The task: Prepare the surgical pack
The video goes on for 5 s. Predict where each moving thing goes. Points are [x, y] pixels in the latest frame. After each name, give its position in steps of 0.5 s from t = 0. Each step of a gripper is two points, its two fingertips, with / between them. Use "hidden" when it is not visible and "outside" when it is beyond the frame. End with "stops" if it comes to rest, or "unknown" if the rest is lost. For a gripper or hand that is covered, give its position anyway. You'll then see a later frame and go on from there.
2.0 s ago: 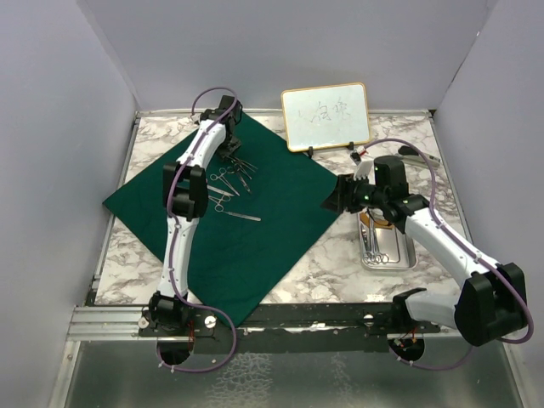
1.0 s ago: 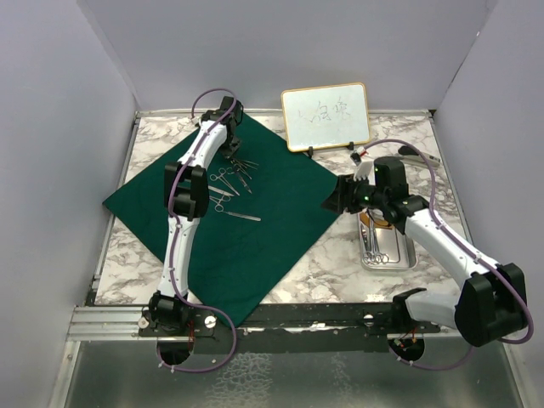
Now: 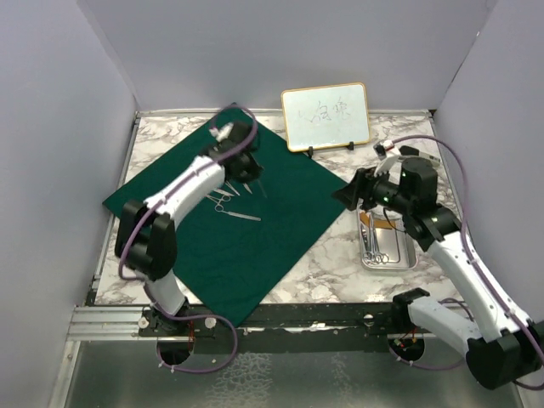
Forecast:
steel tweezers 1: [260, 185] [366, 236] [371, 237] stops
steel tweezers 2: hidden [244, 167] [244, 167] [244, 167] [244, 167] [244, 167] [244, 167] [244, 168] [244, 168] [245, 169] [246, 179]
robot's left gripper: [256, 176]/[256, 176] [361, 228]/[361, 228] [383, 226]/[383, 226] [371, 230]/[371, 230] [353, 222]/[366, 222] [249, 194]/[262, 190] [243, 170]/[249, 167] [248, 172]/[253, 169] [251, 173]/[251, 172] [243, 178]/[243, 178] [251, 191]/[251, 191]
robot's right gripper: [334, 192]/[347, 188] [398, 168]/[419, 158] [403, 180]/[424, 171] [395, 181]/[417, 173] [385, 173]/[406, 167] [355, 171]/[373, 167] [347, 175]/[364, 171] [346, 179]/[363, 174] [346, 179]/[363, 174] [342, 182]/[358, 177] [310, 200]/[318, 198]

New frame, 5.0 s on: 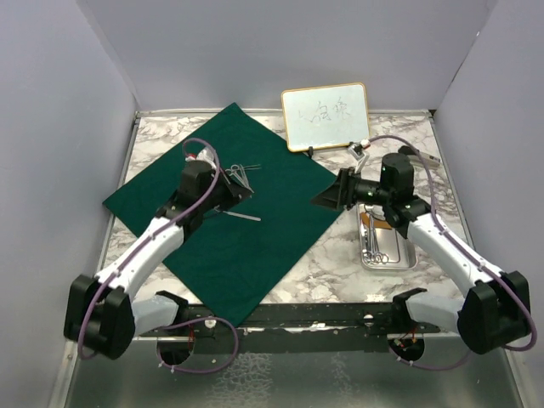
steel tweezers 2: [246, 179] [260, 173] [279, 191] [310, 192] [354, 225] [368, 239] stops
robot's left gripper: [251, 192]/[251, 192] [266, 190]/[266, 190] [280, 207]/[280, 207] [278, 211]/[283, 215] [267, 202]/[276, 209] [265, 207]/[274, 216] [261, 204]/[272, 214] [239, 177]/[257, 172] [242, 167]/[254, 156] [248, 159]/[260, 164] [241, 161]/[248, 170]
robot's right gripper: [310, 200]/[317, 198] [282, 198]/[282, 197] [273, 191]/[273, 191] [293, 186]/[294, 185] [361, 235]/[363, 235] [373, 233]/[375, 233] [367, 238]/[376, 237] [345, 191]/[359, 192] [337, 196]/[349, 194] [333, 199]/[344, 197] [331, 200]/[341, 198]

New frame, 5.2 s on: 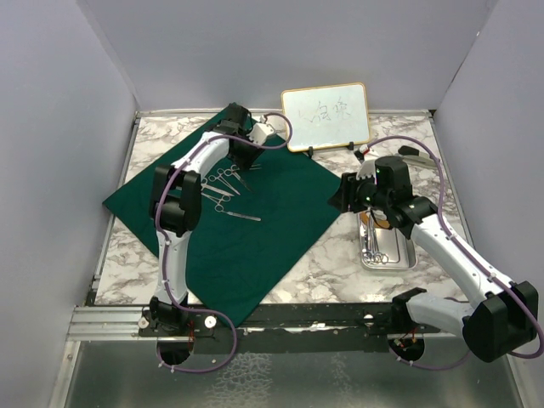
steel tweezers 3: [248, 167] [248, 167] [248, 167] [257, 158] [278, 151] [294, 166] [310, 178] [346, 205] [368, 233] [369, 242] [369, 243]
robot's left gripper: [243, 161]/[248, 167] [245, 167]/[249, 171] [247, 168]/[249, 171] [250, 157]/[250, 158] [289, 158]/[289, 158] [307, 172]/[307, 172] [309, 175]/[309, 175] [268, 170]/[278, 172] [251, 174]/[268, 180] [245, 176]/[264, 183] [242, 177]/[262, 183]
robot's right gripper: [330, 200]/[341, 198] [330, 200]/[340, 198] [329, 201]/[339, 199] [325, 201]/[336, 198] [303, 192]/[307, 190] [302, 189]/[303, 188] [304, 190]/[304, 189] [345, 207]/[346, 207] [372, 241]/[373, 241] [373, 245]/[374, 245] [371, 248]/[374, 248]

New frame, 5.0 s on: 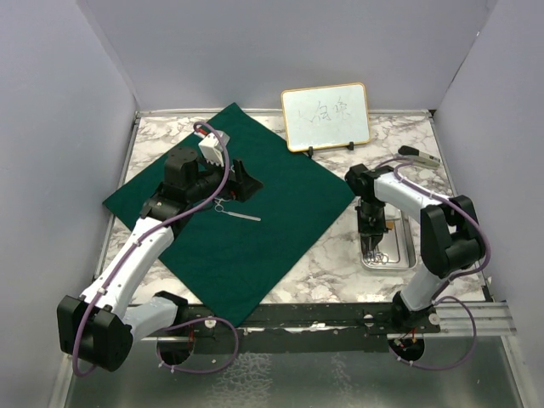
robot's left gripper: [242, 177]/[262, 183] [234, 174]/[256, 178] [218, 181]/[237, 175] [240, 180]/[249, 175] [218, 201]/[227, 195] [219, 210]/[224, 204] [221, 214]/[226, 208] [224, 214]/[227, 210] [225, 213]/[226, 211] [226, 211]/[226, 211] [231, 211]/[231, 211]
robot's right gripper: [371, 248]/[374, 248] [366, 223]/[379, 225] [351, 209]/[363, 209] [346, 206]/[357, 204] [343, 205]/[354, 203] [344, 207]/[354, 205] [343, 208]/[353, 206] [343, 208]/[353, 206] [342, 210]/[352, 207] [333, 211]/[342, 209] [289, 222]/[295, 220]

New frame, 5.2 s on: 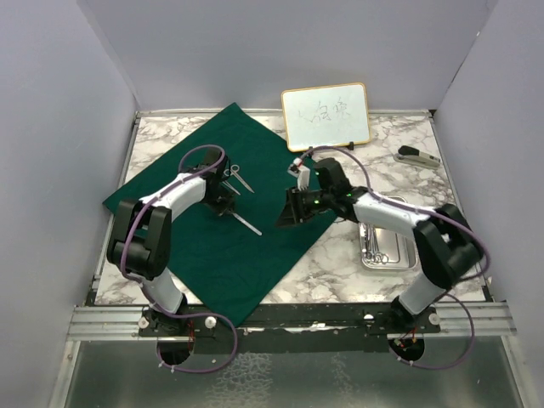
robot's left gripper: [232, 211]/[232, 211] [234, 208]/[234, 208] [227, 213]/[233, 208] [230, 214]/[233, 211] [231, 213]/[231, 213] [231, 209]/[231, 209] [231, 207]/[231, 207] [209, 199]/[219, 191] [153, 176]/[165, 167] [145, 185]/[158, 176] [141, 185]/[154, 175]
robot's right gripper: [275, 225]/[281, 222] [247, 215]/[251, 213] [256, 221]/[260, 219] [260, 223]/[265, 220] [256, 221]/[261, 218] [245, 220]/[250, 217] [242, 219]/[247, 216] [239, 218]/[245, 214] [245, 222]/[249, 218] [249, 227]/[254, 222] [249, 227]/[251, 224]

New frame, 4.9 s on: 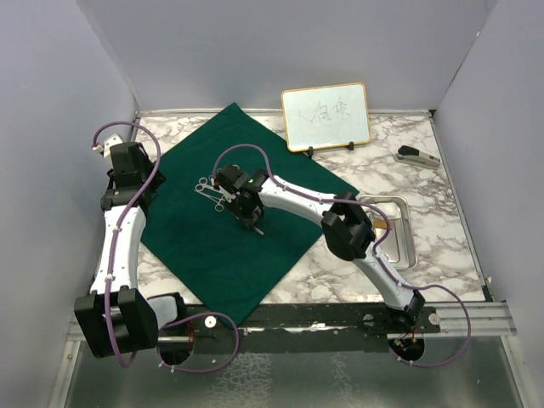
flat steel scalpel handle: [249, 224] [255, 221] [266, 216] hidden [372, 235] stops
robot's left gripper: [142, 184]/[154, 175] [142, 185]/[154, 175] [148, 184]/[160, 175] [165, 180]/[177, 172] [180, 181]/[191, 174] [179, 180]/[191, 173] [178, 181]/[193, 172] [187, 188]/[204, 179] [193, 193]/[202, 184] [200, 198]/[208, 189] [202, 198]/[207, 191]
robot's right gripper: [249, 227]/[252, 224] [252, 224]/[252, 223] [267, 214]/[268, 213] [355, 224]/[356, 224] [382, 232]/[383, 232] [380, 239]/[381, 239] [376, 225]/[383, 225] [354, 193]/[360, 193] [343, 191]/[350, 189] stops

